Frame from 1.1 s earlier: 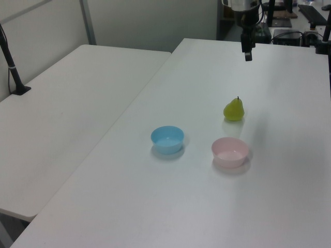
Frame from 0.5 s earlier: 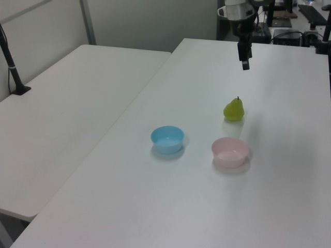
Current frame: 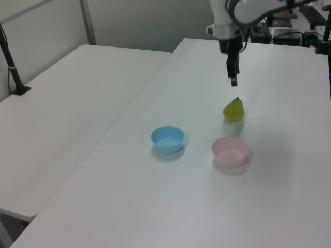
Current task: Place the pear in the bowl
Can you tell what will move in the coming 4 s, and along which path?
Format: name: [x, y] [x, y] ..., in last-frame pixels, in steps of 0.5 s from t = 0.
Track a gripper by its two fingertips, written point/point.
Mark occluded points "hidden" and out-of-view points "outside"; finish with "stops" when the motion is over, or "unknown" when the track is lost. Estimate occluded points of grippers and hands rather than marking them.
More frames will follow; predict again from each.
green pear: [234, 110] [234, 110] [233, 106] [231, 105] [229, 121] [227, 145] [224, 151] stops
gripper: [237, 75]/[235, 86] [230, 102]/[230, 115] [231, 106]/[231, 115] [227, 95]/[228, 104] [227, 118]/[228, 128] [223, 139]/[226, 151] [218, 128]/[221, 144] [224, 66]/[219, 77] unknown

